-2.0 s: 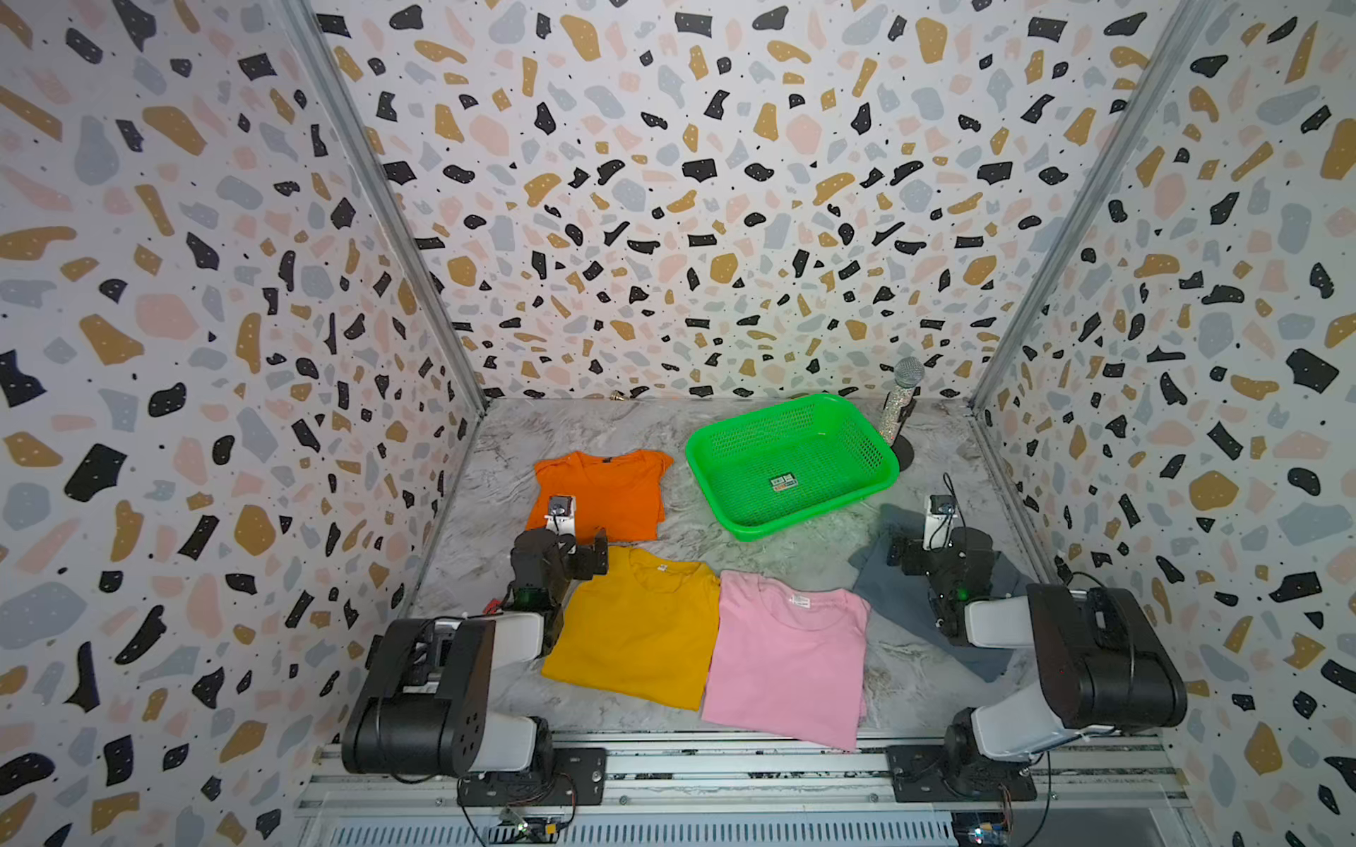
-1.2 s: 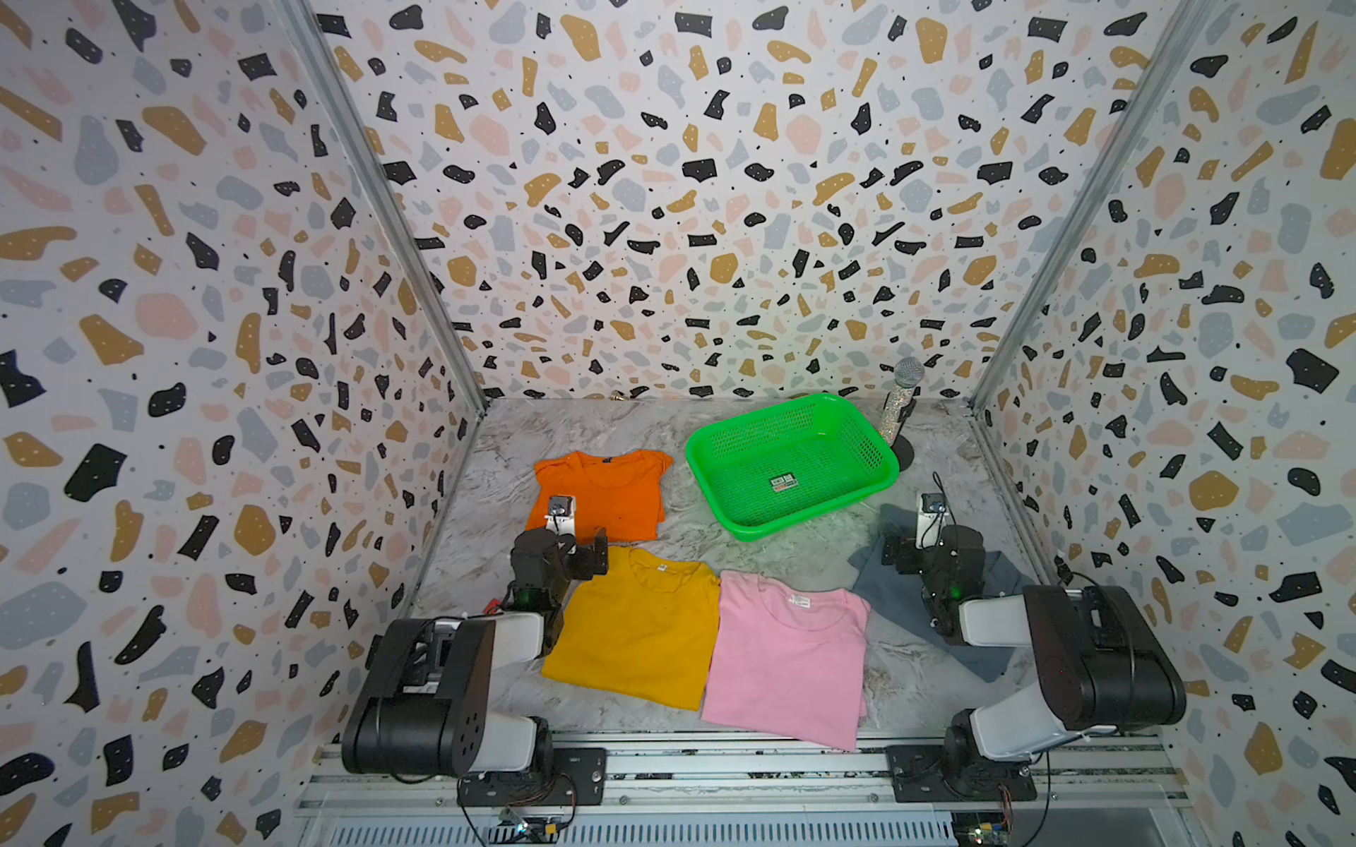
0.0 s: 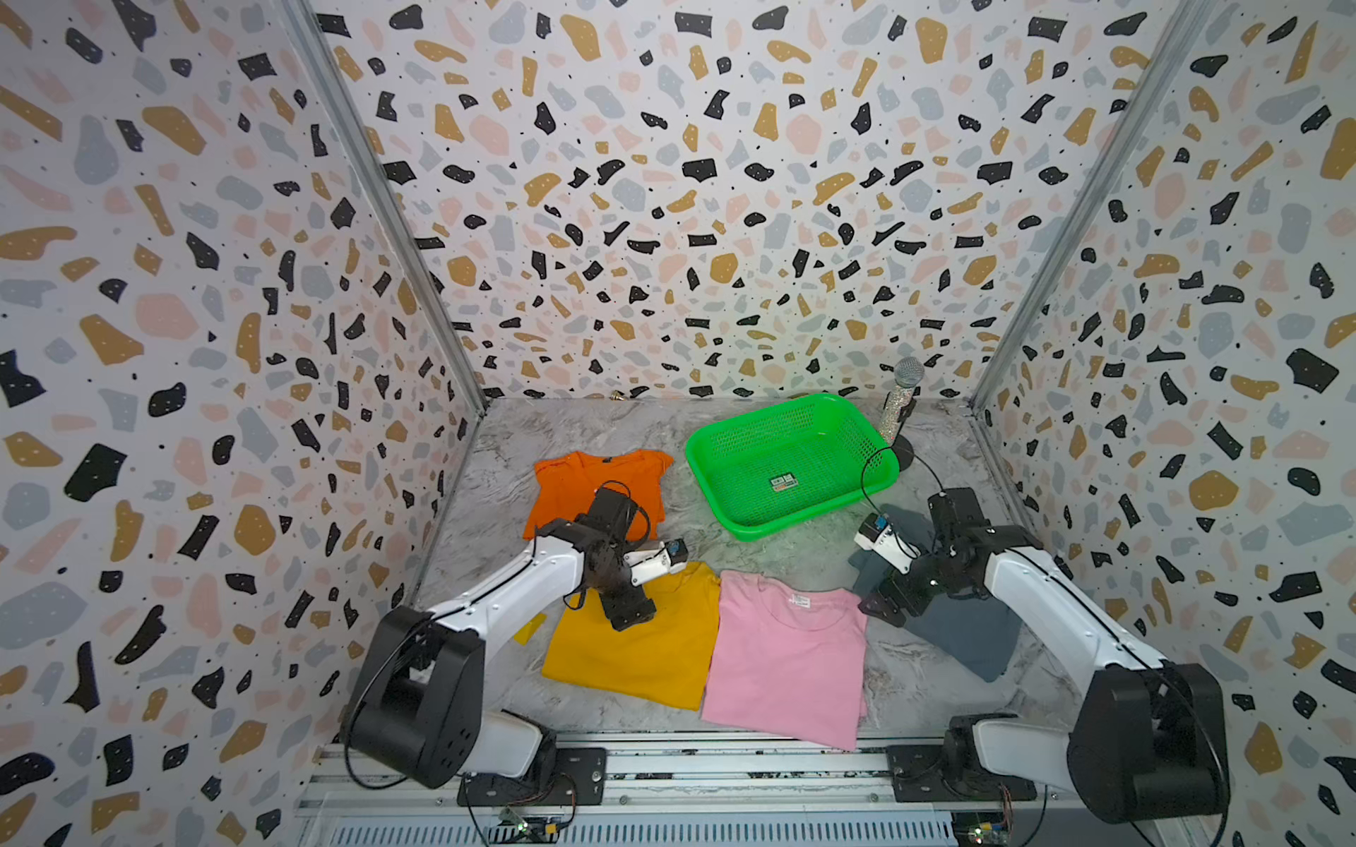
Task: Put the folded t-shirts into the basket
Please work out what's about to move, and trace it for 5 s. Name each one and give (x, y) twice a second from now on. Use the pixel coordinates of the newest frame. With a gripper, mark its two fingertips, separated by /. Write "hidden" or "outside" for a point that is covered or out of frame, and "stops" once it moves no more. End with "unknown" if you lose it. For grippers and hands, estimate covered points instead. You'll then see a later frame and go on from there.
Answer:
pink t-shirt: (786, 659) (786, 659) (786, 659) (786, 659) (782, 656) (782, 656) (788, 659) (788, 656) (792, 646) (798, 588) (809, 504)
left gripper: (619, 629)/(653, 616) (604, 623)/(639, 607) (595, 620)/(631, 601) (623, 629)/(657, 614) (642, 620)/(674, 601) (701, 616)/(727, 597) (729, 623)/(752, 604) (735, 618)/(746, 610) (732, 617)/(742, 608) (740, 581)/(750, 572) (746, 519)/(756, 510)
right gripper: (862, 608)/(894, 627) (860, 619)/(892, 629) (857, 629)/(888, 632) (845, 631)/(877, 635) (837, 620)/(869, 625) (839, 623)/(877, 633) (845, 623)/(884, 635) (854, 625)/(869, 631) (857, 611)/(872, 619) (865, 560)/(878, 570) (871, 478)/(881, 487)

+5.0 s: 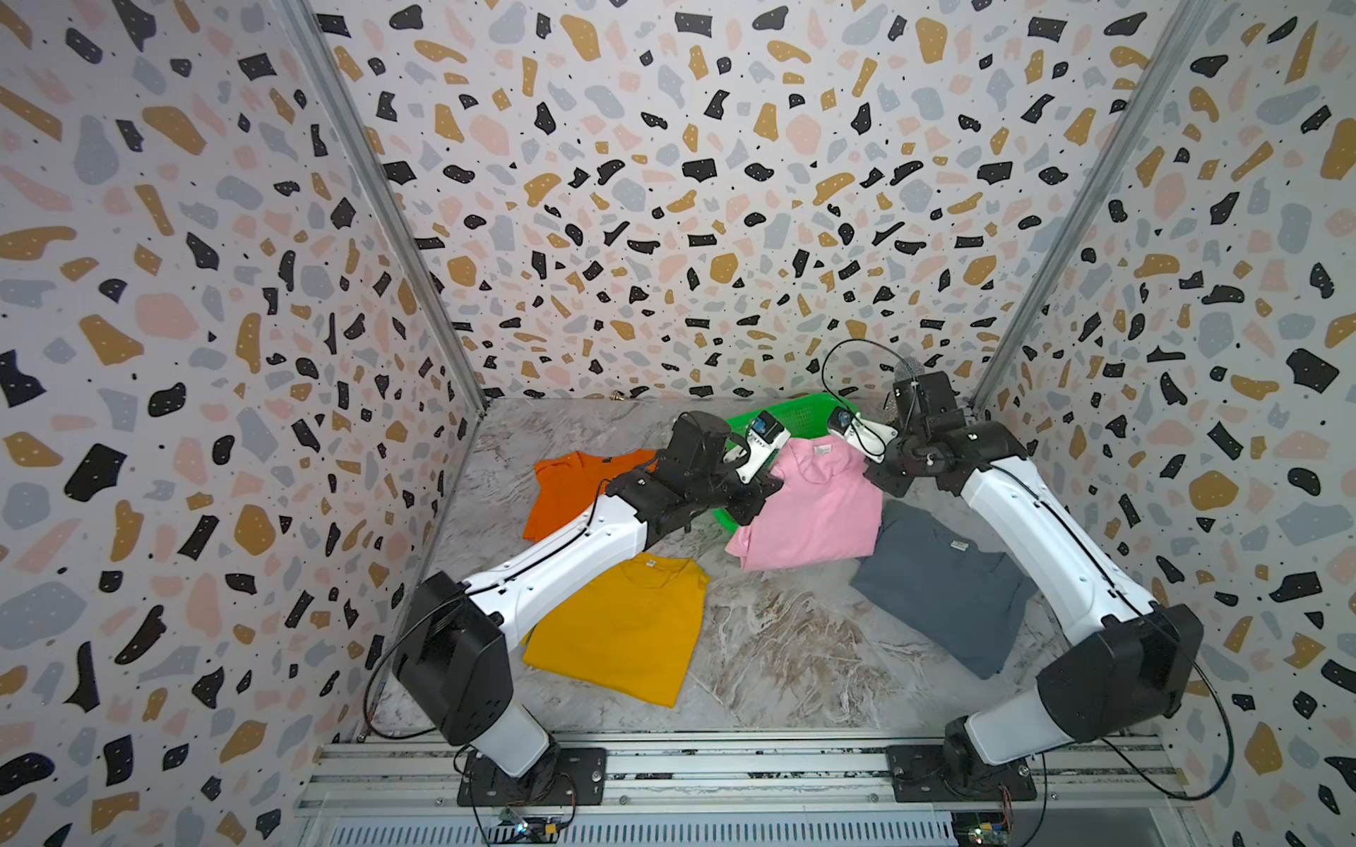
pink t-shirt: (809, 504) (809, 472) (801, 476) (785, 474) (790, 472) (794, 472) (794, 469) (793, 466) (771, 462) stops
green plastic basket: (790, 464) (790, 464) (790, 464) (790, 464) (790, 464) (790, 464) (790, 464) (786, 464) (764, 464) (761, 464) (773, 457)
left gripper: (746, 519)/(756, 510) (739, 476)/(748, 470) (733, 481)/(742, 474) (727, 487)/(736, 480) (725, 489)/(739, 473) (715, 485)/(735, 464) (733, 524)/(762, 507) (736, 548)/(770, 539) (700, 542)/(733, 538) (695, 544)/(731, 542) (701, 531)/(737, 529)
right gripper: (871, 479)/(881, 487) (839, 426)/(850, 434) (814, 445)/(824, 451) (802, 447)/(812, 455) (803, 439)/(825, 451) (811, 440)/(836, 453) (829, 461)/(858, 478) (858, 499)/(888, 518) (868, 534)/(900, 555) (884, 578)/(917, 597) (892, 597)/(926, 614)

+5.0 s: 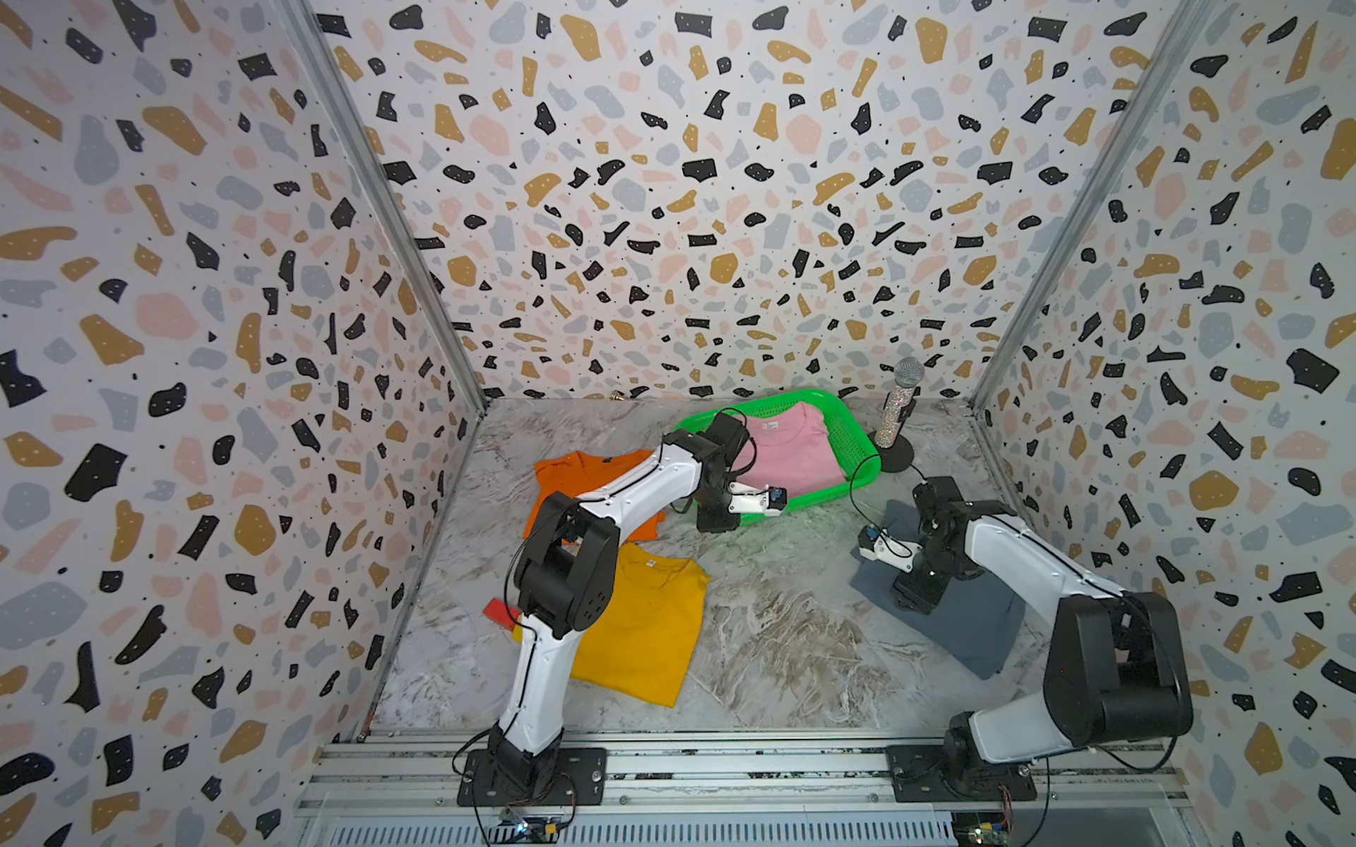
grey-blue t-shirt: (945, 587) (941, 589) (872, 619) (850, 626) (847, 627) (847, 627) (847, 625) (843, 621) (842, 591) (830, 528) (813, 474)
left gripper: (701, 531)/(737, 529) (701, 534)/(739, 529) (655, 560)/(688, 542) (670, 596)/(702, 576) (734, 609)/(765, 593) (759, 610)/(791, 593) (769, 605)/(787, 594) (771, 599)/(782, 591) (764, 580)/(776, 571) (739, 542)/(752, 533) (723, 493)/(734, 484)
right gripper: (892, 597)/(926, 614) (888, 603)/(924, 616) (840, 656)/(878, 659) (837, 652)/(877, 653) (881, 594)/(910, 609) (890, 580)/(916, 599) (890, 582)/(906, 593) (885, 579)/(897, 588) (892, 550)/(905, 560) (892, 494)/(905, 504) (878, 435)/(889, 446)

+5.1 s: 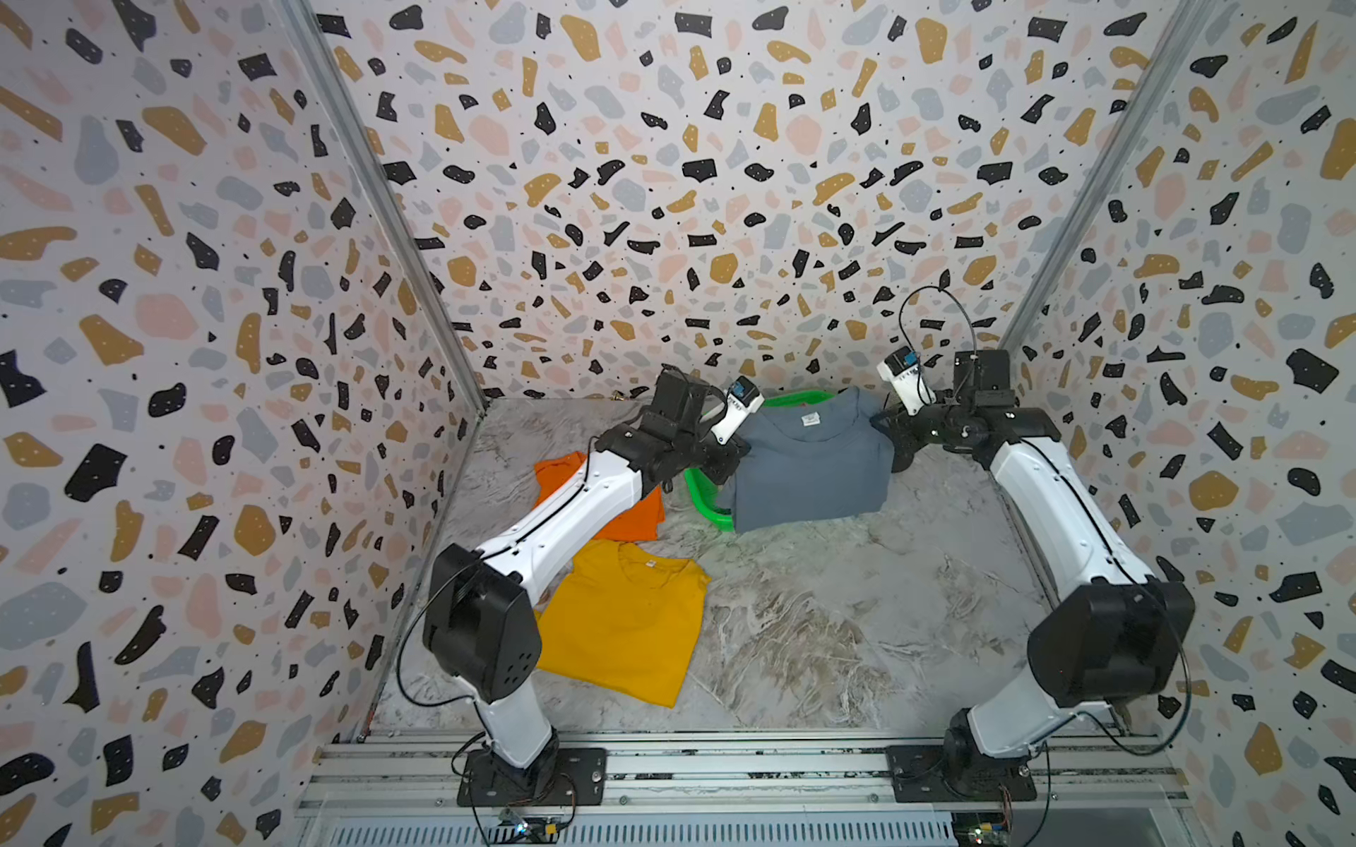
grey-blue t-shirt: (809, 464) (795, 456) (782, 453) (778, 453) stops
yellow t-shirt: (619, 623) (619, 623) (619, 623) (619, 623) (619, 623) (619, 623) (619, 623) (619, 623) (683, 618) (769, 621) (786, 623)
left gripper: (720, 483)/(731, 474) (710, 463)/(721, 454) (706, 464)/(716, 455) (706, 464)/(716, 455) (697, 466)/(714, 447) (672, 499)/(697, 478) (642, 544)/(674, 521) (598, 648)/(636, 644) (683, 644)/(719, 635) (735, 632)/(768, 614) (715, 613)/(747, 592)
right gripper: (875, 423)/(886, 434) (841, 410)/(852, 420) (823, 411)/(834, 422) (818, 413)/(831, 426) (818, 415)/(837, 434) (819, 450)/(843, 469) (820, 498)/(852, 517) (837, 563)/(873, 582) (848, 557)/(879, 576) (865, 549)/(894, 569) (852, 557)/(880, 574)

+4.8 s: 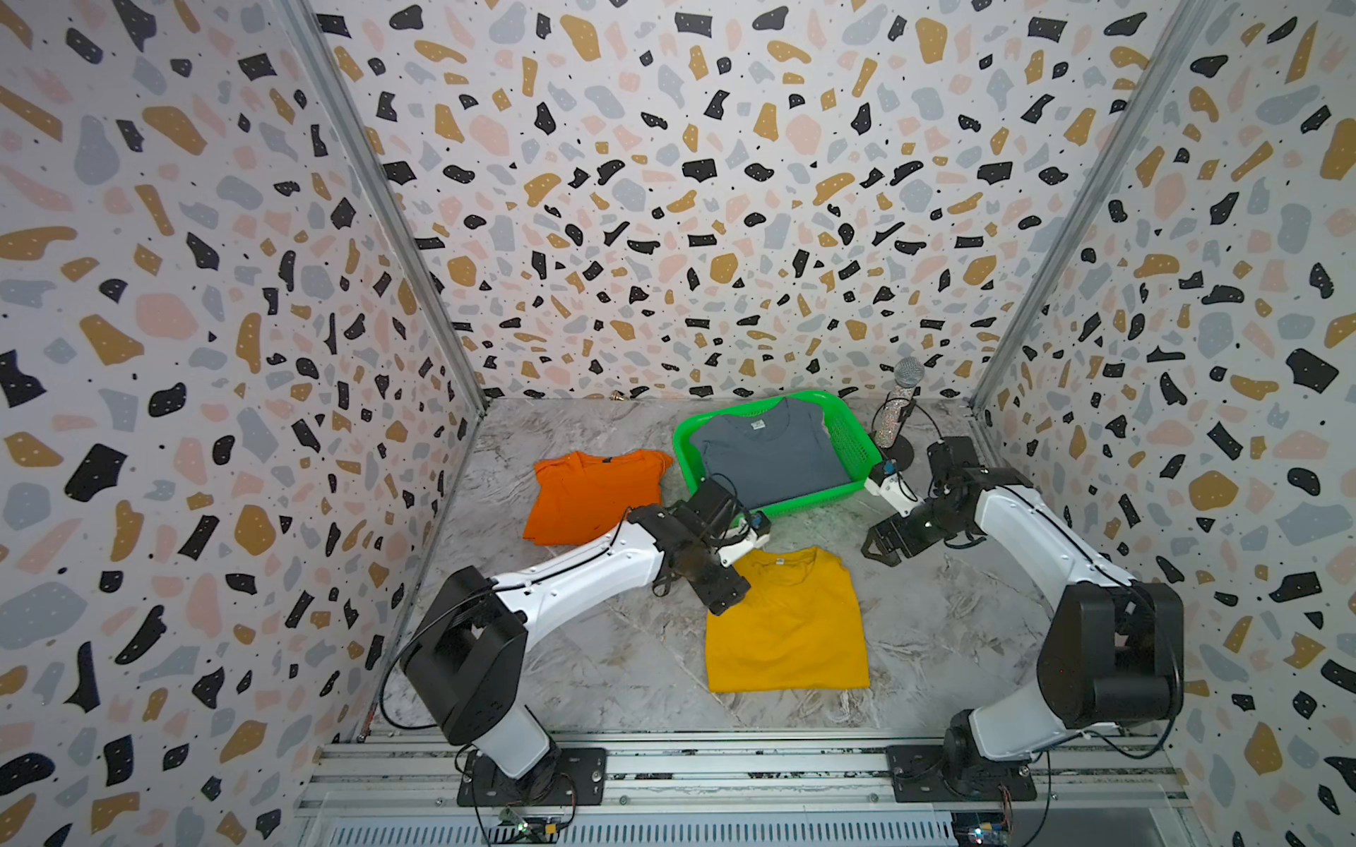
yellow t-shirt: (786, 623) (786, 623) (786, 623) (784, 619) (791, 610) (794, 587) (805, 533) (806, 484) (793, 462) (782, 451) (779, 454)
left gripper: (716, 616)/(748, 595) (714, 609)/(744, 588) (716, 608)/(739, 591) (718, 605)/(731, 594) (717, 602)/(727, 593) (714, 590)/(727, 579) (719, 554)/(732, 544) (728, 506)/(738, 498) (718, 476)/(727, 467) (712, 464)/(720, 455) (708, 465)/(718, 453)
right gripper: (862, 551)/(892, 567) (836, 566)/(862, 583) (824, 579)/(848, 593) (825, 582)/(841, 592) (828, 569)/(841, 577) (837, 548)/(850, 559) (854, 497)/(867, 509) (848, 456)/(858, 467) (819, 433)/(829, 442) (799, 424)/(810, 432) (798, 427)/(814, 439)

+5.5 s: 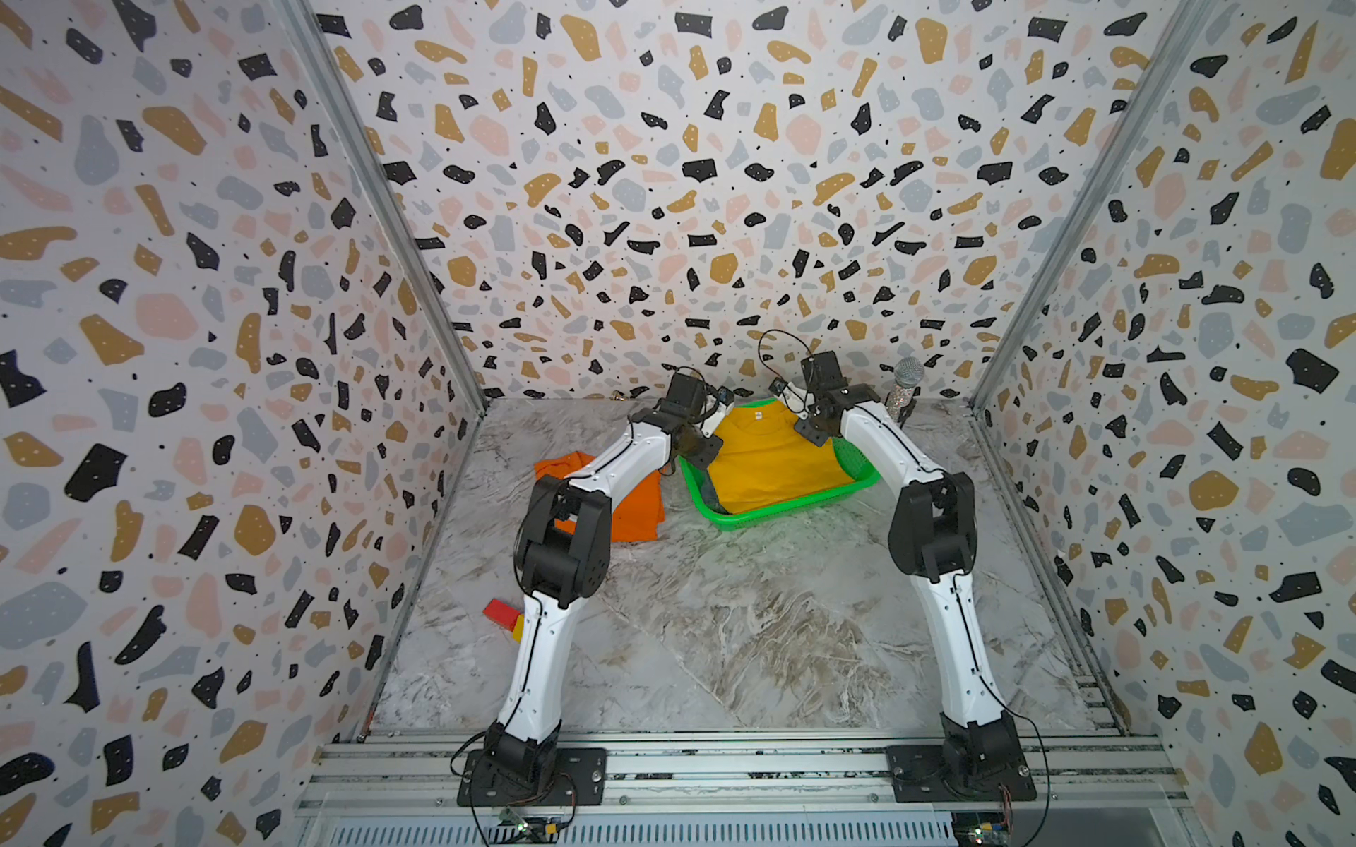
orange t-shirt: (597, 498) (597, 498) (597, 498) (597, 498) (597, 498) (597, 498) (597, 498) (597, 498) (603, 511) (630, 566) (646, 599)
left gripper: (703, 466)/(716, 451) (692, 452)/(712, 433) (696, 456)/(715, 437) (697, 450)/(718, 431) (702, 457)/(723, 438) (691, 474)/(713, 454) (649, 504)/(672, 482) (606, 534)/(631, 510) (613, 555)/(637, 532) (632, 617)/(663, 596) (644, 654)/(678, 635)
right gripper: (797, 430)/(818, 445) (805, 413)/(828, 431) (792, 429)/(815, 446) (794, 430)/(818, 448) (806, 449)/(833, 470) (820, 481)/(850, 504) (834, 514)/(865, 537) (847, 546)/(879, 570) (849, 546)/(880, 569) (857, 544)/(889, 567) (862, 542)/(894, 565)

